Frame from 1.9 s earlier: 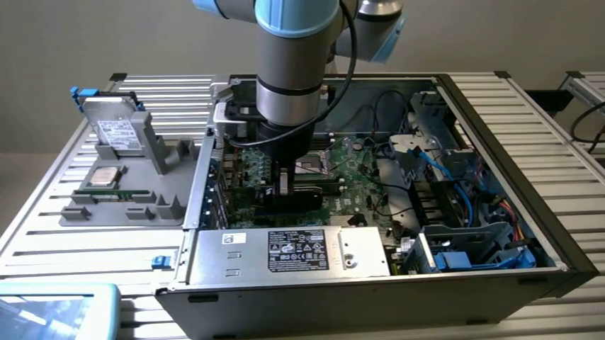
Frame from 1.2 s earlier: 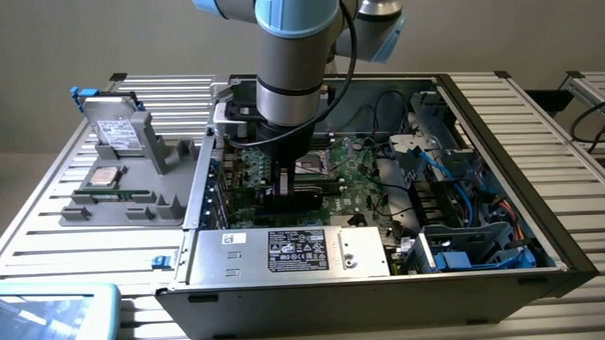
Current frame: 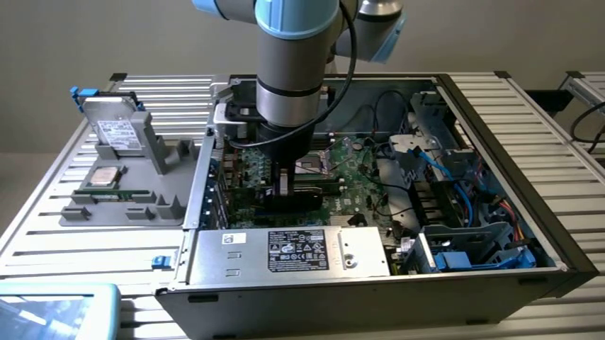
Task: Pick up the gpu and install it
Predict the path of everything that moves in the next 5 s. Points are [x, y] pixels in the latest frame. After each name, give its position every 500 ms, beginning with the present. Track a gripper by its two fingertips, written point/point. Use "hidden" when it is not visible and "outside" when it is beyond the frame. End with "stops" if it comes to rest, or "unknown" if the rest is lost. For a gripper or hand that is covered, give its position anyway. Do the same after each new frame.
gripper: [278, 197]/[278, 205] [278, 197]/[278, 205] [278, 193]/[279, 206] [279, 184]/[279, 200] [278, 175]/[279, 191] [278, 169]/[279, 184] [278, 167]/[279, 183] [278, 169]/[278, 179] [278, 174]/[278, 175] [274, 175]/[274, 176] [271, 176]/[271, 177]

